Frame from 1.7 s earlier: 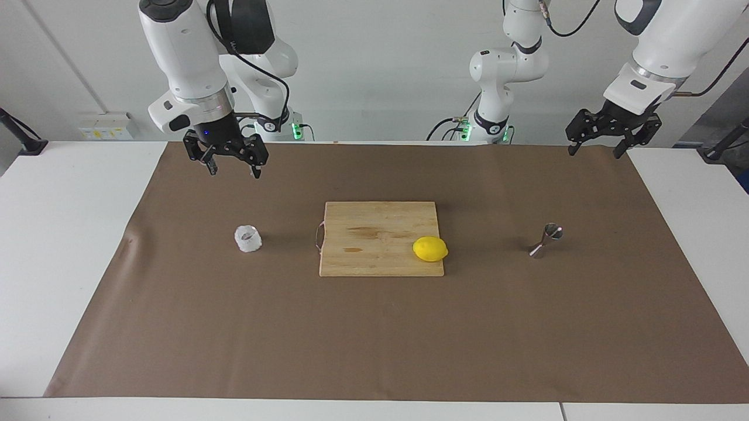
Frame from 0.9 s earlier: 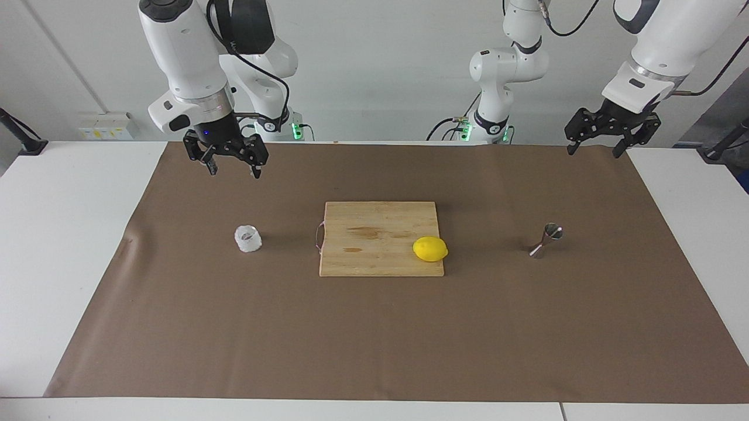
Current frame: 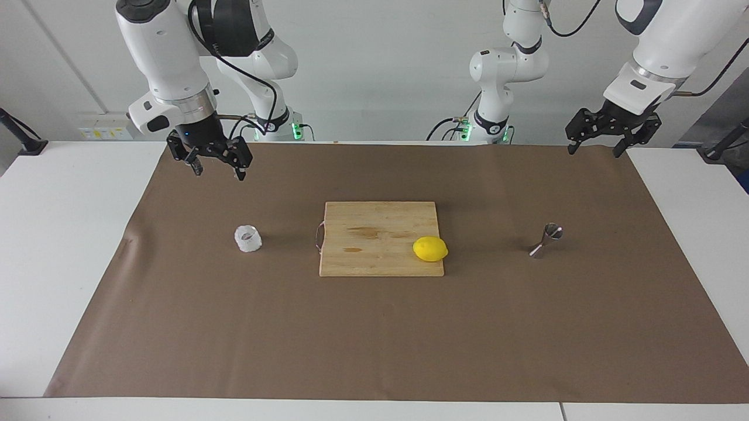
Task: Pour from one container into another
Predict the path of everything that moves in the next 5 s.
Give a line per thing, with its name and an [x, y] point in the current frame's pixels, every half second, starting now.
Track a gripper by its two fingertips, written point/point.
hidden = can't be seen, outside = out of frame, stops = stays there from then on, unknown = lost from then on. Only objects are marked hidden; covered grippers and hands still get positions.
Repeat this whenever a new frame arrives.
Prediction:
robot's left gripper: [573, 154]/[614, 156] [571, 181]/[606, 183] [585, 220]/[607, 211] [582, 245]/[591, 225] [566, 249]/[569, 225] [554, 248]/[556, 225] [551, 247]/[552, 224] stops

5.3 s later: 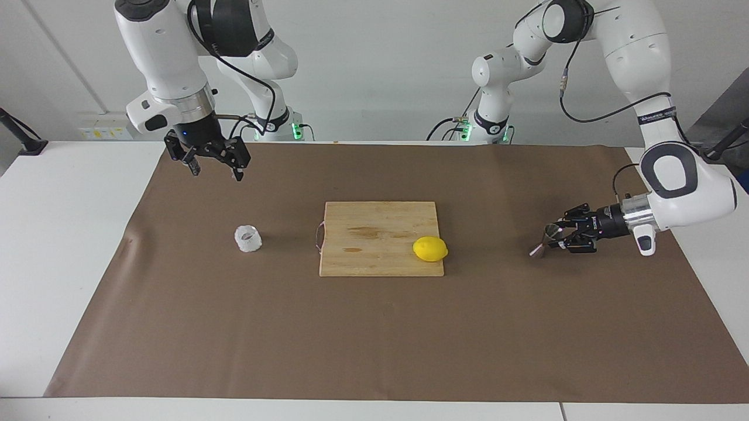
metal jigger: [545, 240] [545, 240] [546, 240] [524, 240] [465, 231] [397, 219] [369, 216] [360, 216] stops
robot's left gripper: [552, 245]/[551, 229] [551, 244]/[551, 230] [551, 244]/[551, 231] [536, 245]/[536, 231] [473, 238]/[475, 224] [394, 216]/[402, 203] [363, 216]/[370, 205] [352, 214]/[360, 203] [356, 218]/[363, 206] [356, 219]/[363, 207] [356, 224]/[370, 203]

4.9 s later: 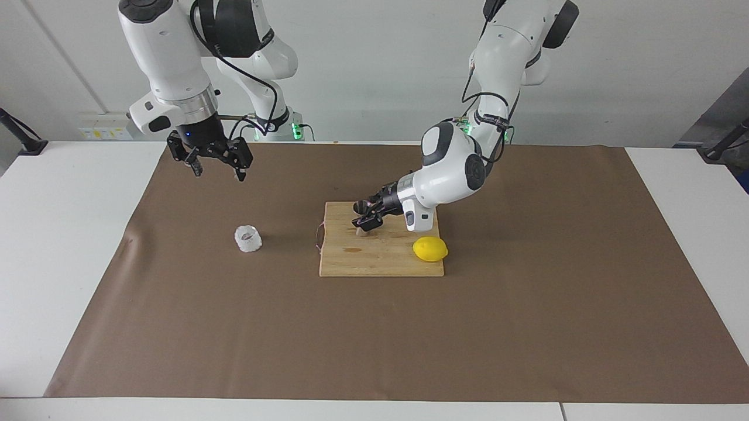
robot's left gripper: [356, 224]/[370, 202] [370, 222]/[389, 202] [425, 223]/[446, 201] [474, 218]/[498, 197] [507, 208]/[534, 191] [539, 205]/[569, 190] [574, 188]/[607, 178] [583, 188]/[615, 180] [570, 196]/[605, 191] [576, 189]/[614, 191] [571, 175]/[608, 178]
robot's right gripper: [201, 173]/[241, 178] [201, 178]/[243, 175] [196, 196]/[233, 178] [201, 218]/[226, 191] [220, 235]/[234, 206] [227, 244]/[236, 217] [238, 252]/[244, 226] [247, 254]/[252, 228] [251, 252]/[255, 232] [253, 250]/[256, 235] [270, 246]/[273, 231]

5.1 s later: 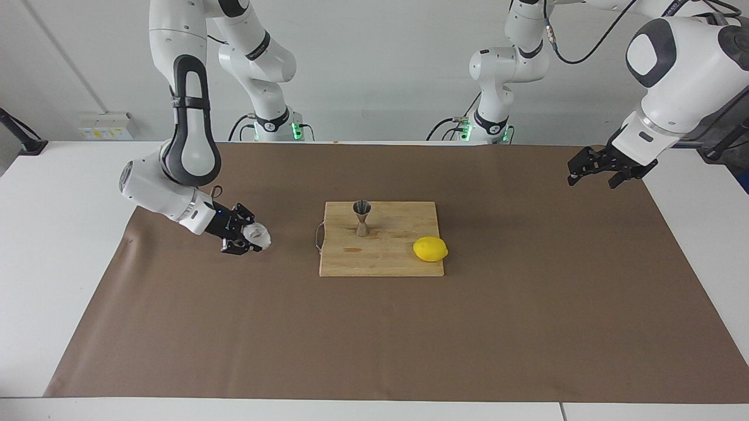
small translucent white cup: [256, 236] [283, 228] [307, 223] [328, 218] [341, 216] [348, 214] [351, 214] [352, 212] [349, 210] [346, 206] [345, 201]
robot's left gripper: [570, 172]/[608, 175] [574, 161]/[613, 165] [577, 159]/[617, 163] stops
robot's right gripper: [274, 245]/[277, 230] [295, 241]/[297, 225] [311, 238]/[313, 222] [329, 233]/[330, 218] [339, 231]/[338, 217] [345, 229]/[343, 215] [348, 228]/[345, 215] [347, 225]/[344, 213] [345, 222]/[341, 211] [343, 220]/[338, 209] [344, 215]/[337, 205]

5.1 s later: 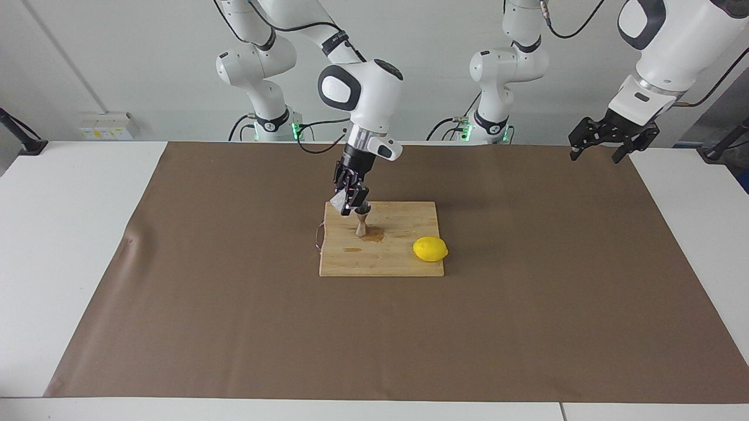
small translucent white cup: [345, 200] [343, 199] [343, 194] [343, 192] [345, 191] [345, 192] [335, 197] [315, 205] [285, 214] [272, 222] [256, 233]
robot's right gripper: [343, 215]/[337, 204] [341, 215]/[334, 205] [342, 210]/[334, 200] [342, 208]/[334, 198] [343, 207]/[336, 197] [346, 205]/[341, 195] [332, 210]/[331, 198] [317, 216]/[319, 202] [280, 229]/[284, 214] [264, 243]/[267, 227] [250, 250]/[253, 235]

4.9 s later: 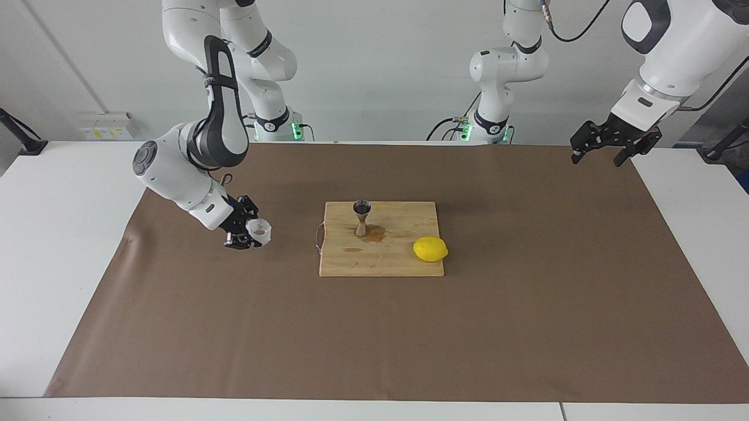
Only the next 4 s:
small translucent white cup: [259, 232] [243, 238] stops
robot's right gripper: [250, 249]/[254, 234] [243, 253]/[248, 233] [219, 251]/[231, 223] [196, 238]/[219, 211] [207, 216]/[241, 193] [204, 193]/[248, 182] [205, 184]/[249, 181] [198, 180]/[240, 180] [178, 165]/[219, 168]

